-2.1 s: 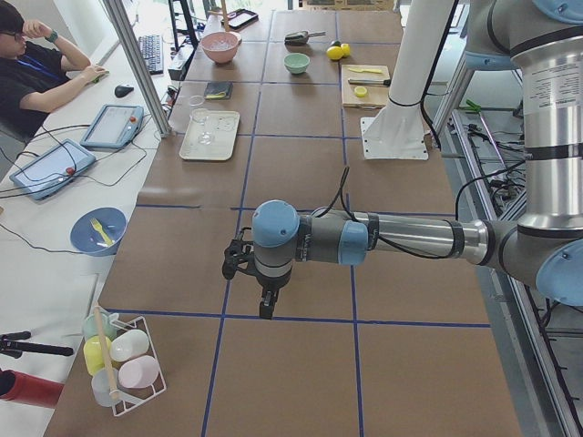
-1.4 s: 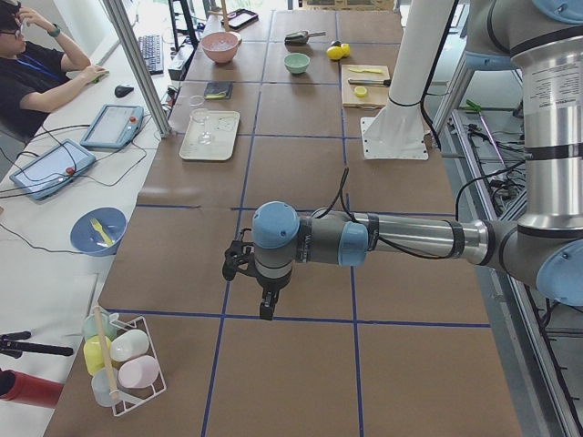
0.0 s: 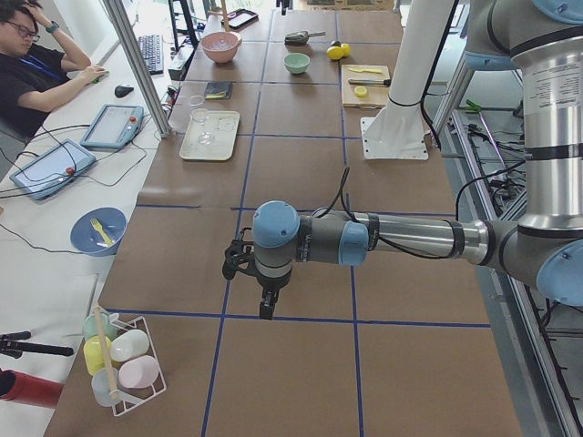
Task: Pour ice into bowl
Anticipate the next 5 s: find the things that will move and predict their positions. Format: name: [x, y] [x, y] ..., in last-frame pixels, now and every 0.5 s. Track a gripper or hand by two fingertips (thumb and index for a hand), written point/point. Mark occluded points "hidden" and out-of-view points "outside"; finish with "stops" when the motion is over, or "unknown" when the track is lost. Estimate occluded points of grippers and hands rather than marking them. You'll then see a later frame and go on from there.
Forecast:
green bowl: [297, 63] [297, 63] [298, 63] [298, 64] [297, 64] [288, 82] [285, 109] [284, 138] [284, 158] stops
hand on the left: [29, 13]/[23, 5] [29, 12]/[22, 5] [29, 11]/[22, 4] [28, 10]/[22, 4] [28, 10]/[22, 4] [28, 10]/[21, 4] [29, 10]/[22, 4] [31, 9]/[24, 4] [31, 11]/[24, 6] [30, 19]/[24, 13] [28, 26]/[23, 20]
robot's left gripper: [268, 313]/[277, 280] [267, 312]/[276, 279] [266, 311]/[275, 279] [266, 311]/[275, 279] [266, 311]/[275, 279] [267, 312]/[276, 279] [267, 311]/[276, 278] [266, 310]/[275, 277] [266, 310]/[275, 277] [265, 307]/[275, 275] [262, 302]/[273, 270]
robot's right gripper: [284, 25]/[278, 17] [287, 50]/[281, 43] [292, 56]/[287, 50] [294, 59]/[293, 58] [289, 59]/[288, 59] [282, 75]/[282, 74] [282, 100]/[282, 100] [282, 135]/[282, 134] [285, 148]/[285, 147] [283, 150]/[284, 144] [262, 128]/[264, 116]

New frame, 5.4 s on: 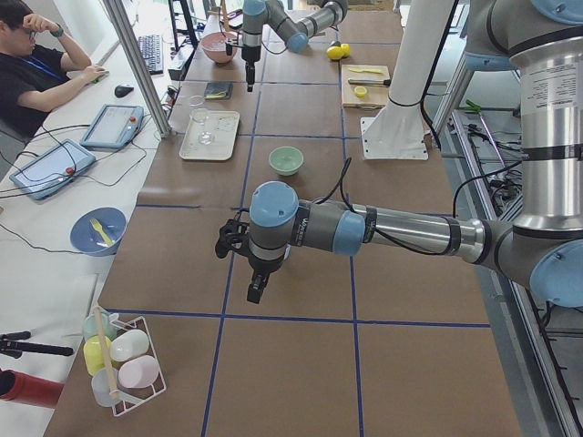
hand on the left: [26, 32]/[23, 25] [30, 28]/[25, 22] [33, 24]/[27, 18] [33, 23]/[27, 16] [34, 25]/[28, 21] [35, 27]/[29, 25] [35, 27]/[29, 25] [34, 28]/[29, 24] [34, 28]/[28, 24] [34, 25]/[26, 19] [32, 22]/[24, 15]
robot's left gripper: [257, 298]/[269, 267] [242, 287]/[257, 258] [215, 261]/[239, 238] [212, 228]/[235, 206] [230, 217]/[247, 195] [262, 227]/[272, 204] [280, 240]/[285, 217] [287, 250]/[290, 228] [285, 254]/[288, 232] [283, 257]/[287, 236] [275, 258]/[278, 237]
robot's right gripper: [250, 93]/[249, 84] [250, 47]/[245, 39] [265, 15]/[257, 7] [278, 7]/outside [283, 8]/[278, 0] stops

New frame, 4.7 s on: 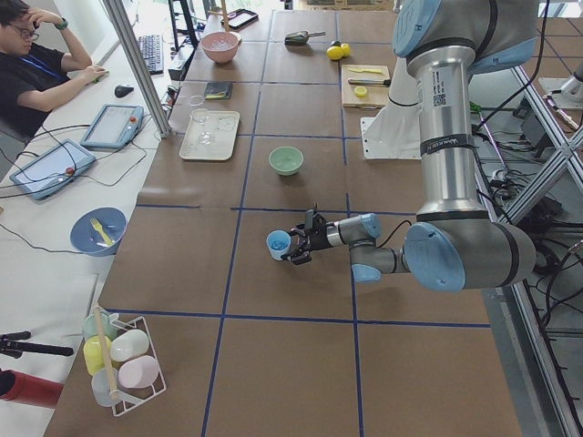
light blue cup: [279, 245] [276, 244] [274, 242] [274, 236] [273, 230] [273, 207] [272, 182] [271, 180] [269, 180] [272, 176] [278, 168]
hand on the left: [34, 24]/[25, 17] [32, 20]/[24, 14] [30, 18]/[23, 11] [30, 16]/[23, 10] [29, 15]/[23, 8] [30, 14]/[23, 8] [30, 13]/[24, 7] [33, 13]/[26, 8] [35, 13]/[29, 8] [37, 12]/[31, 7] [39, 9]/[34, 6]
robot's left gripper: [282, 257]/[285, 236] [272, 260]/[274, 238] [268, 259]/[270, 237] [267, 258]/[269, 238] [268, 246]/[270, 230] [265, 219]/[272, 206] [264, 194]/[273, 182] [262, 187]/[271, 179] [258, 184]/[267, 182] [255, 175]/[263, 177] [266, 168]/[273, 172]
robot's right gripper: [287, 8]/[282, 1] [286, 8]/[282, 1] [286, 8]/[282, 1] [286, 8]/[281, 0] [285, 8]/[281, 0] [289, 7]/outside [299, 5]/outside [300, 5]/outside stops

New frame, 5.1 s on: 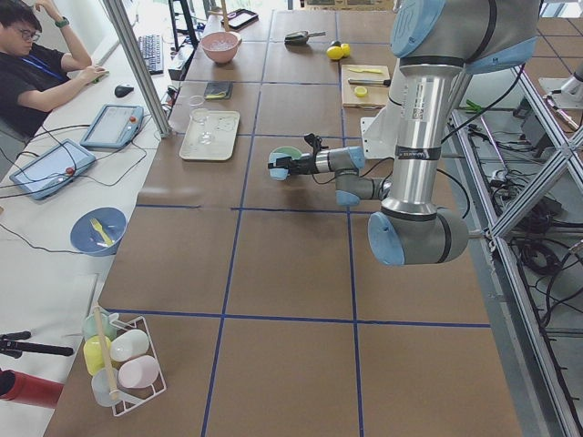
light blue cup: [279, 167] [280, 163] [280, 161] [280, 161] [279, 160] [278, 158] [278, 154] [279, 146] [285, 139] [292, 133] [294, 136]
hand on the left: [39, 9]/[35, 5] [41, 10]/[37, 5] [39, 10]/[35, 5] [36, 10]/[30, 5] [32, 10]/[25, 5] [31, 10]/[23, 5] [30, 11]/[23, 6] [29, 13]/[22, 8] [24, 22]/[17, 17] [19, 32]/[10, 27] [17, 38]/[8, 33]
robot's left gripper: [268, 167]/[276, 172] [270, 159]/[277, 168] [271, 154]/[276, 167] [272, 152]/[276, 167] [272, 152]/[276, 166] [271, 148]/[274, 164] [271, 147]/[274, 164] [272, 138]/[275, 153] [275, 135]/[280, 142] [285, 139]/[292, 132] [285, 141]/[291, 129]

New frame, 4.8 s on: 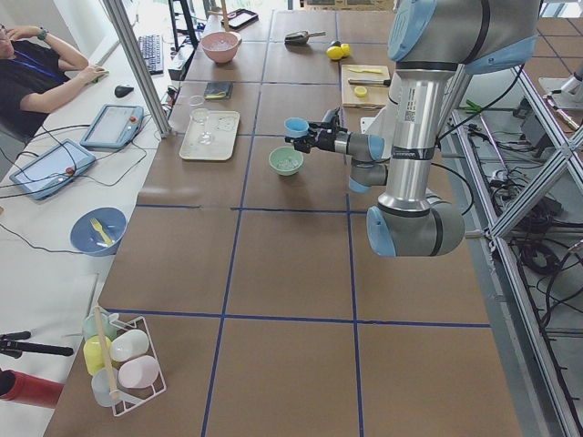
light blue cup: [296, 129] [291, 149] [286, 168] [273, 204] [268, 224] [266, 234] [265, 237] [266, 239] [268, 242] stops
hand on the left: [16, 38]/[6, 34] [20, 37]/[11, 32] [24, 36]/[15, 30] [24, 37]/[15, 31] [24, 33]/[15, 27] [24, 26]/[16, 21] [23, 23]/[15, 17] [24, 22]/[16, 17] [26, 21]/[19, 15] [28, 21]/[22, 15] [29, 21]/[24, 14]
robot's left gripper: [285, 139]/[292, 129] [283, 152]/[290, 140] [275, 183]/[281, 170] [264, 217]/[268, 201] [258, 241]/[262, 225] [259, 249]/[262, 234] [257, 248]/[261, 233] [258, 251]/[262, 237] [260, 254]/[264, 239] [261, 256]/[266, 236] [263, 259]/[268, 238]

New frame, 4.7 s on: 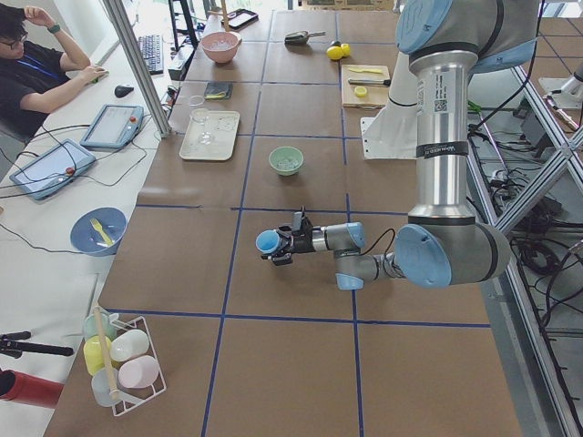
robot's left gripper: [262, 256]/[267, 236] [265, 261]/[270, 239] [267, 251]/[273, 228] [268, 236]/[277, 216] [248, 238]/[263, 222] [220, 257]/[241, 243] [216, 300]/[234, 275] [237, 311]/[246, 278] [251, 312]/[256, 279] [252, 307]/[258, 274] [251, 301]/[260, 269]
robot's right gripper: [301, 5]/outside [301, 4]/outside [301, 4]/outside [300, 4]/outside [300, 3]/outside outside outside outside [278, 2]/outside [276, 34]/[270, 30] [278, 77]/[274, 70]

